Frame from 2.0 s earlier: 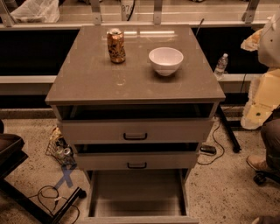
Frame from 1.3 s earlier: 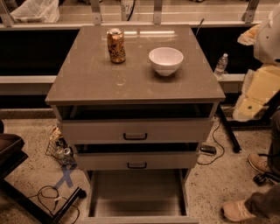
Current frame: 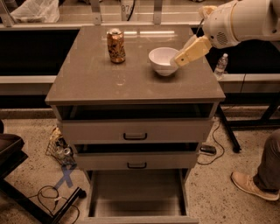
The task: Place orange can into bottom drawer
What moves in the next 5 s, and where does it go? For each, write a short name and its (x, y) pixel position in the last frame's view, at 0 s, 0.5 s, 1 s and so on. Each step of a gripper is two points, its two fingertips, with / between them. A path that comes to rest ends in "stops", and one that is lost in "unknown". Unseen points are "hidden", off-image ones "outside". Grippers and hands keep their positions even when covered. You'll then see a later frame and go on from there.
robot gripper: (172, 64)/(199, 11) (158, 64)/(185, 17) (143, 64)/(170, 22) (130, 63)/(157, 26) (121, 61)/(147, 27) (111, 58)/(137, 27) (106, 56)/(133, 28) (105, 51)/(129, 29) (108, 45)/(119, 33) (107, 44)/(117, 33) (104, 41)/(116, 30)

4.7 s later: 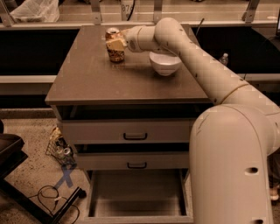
orange soda can: (115, 45) (113, 41) (118, 26) (127, 8) (137, 27) (151, 66) (174, 102) (189, 123) (181, 129) (171, 149) (165, 165)
robot gripper: (106, 44)/(117, 33) (104, 40)/(115, 29) (107, 23)/(119, 14) (116, 4)/(127, 0) (126, 26)/(142, 15) (140, 68)/(159, 46) (163, 105)/(180, 84) (179, 125)/(196, 105) (171, 132)/(186, 112) (162, 153)/(177, 134) (156, 169)/(169, 151)

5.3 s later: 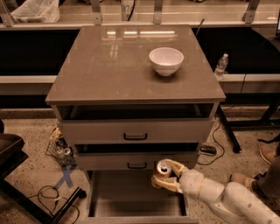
orange soda can: (161, 174) (157, 179) (150, 182) (139, 187) (134, 190) (129, 189) (124, 188) (122, 189) (123, 193) (122, 195) (121, 195)
robot gripper: (153, 178)/(164, 161) (148, 183)/(159, 166) (143, 185)/(153, 169) (132, 190)/(142, 175) (128, 195)/(137, 179) (123, 193)/(132, 178) (119, 191)/(127, 177) (117, 193)/(124, 178) (118, 198)/(124, 182) (117, 200)/(122, 184) (116, 200)/(122, 184)

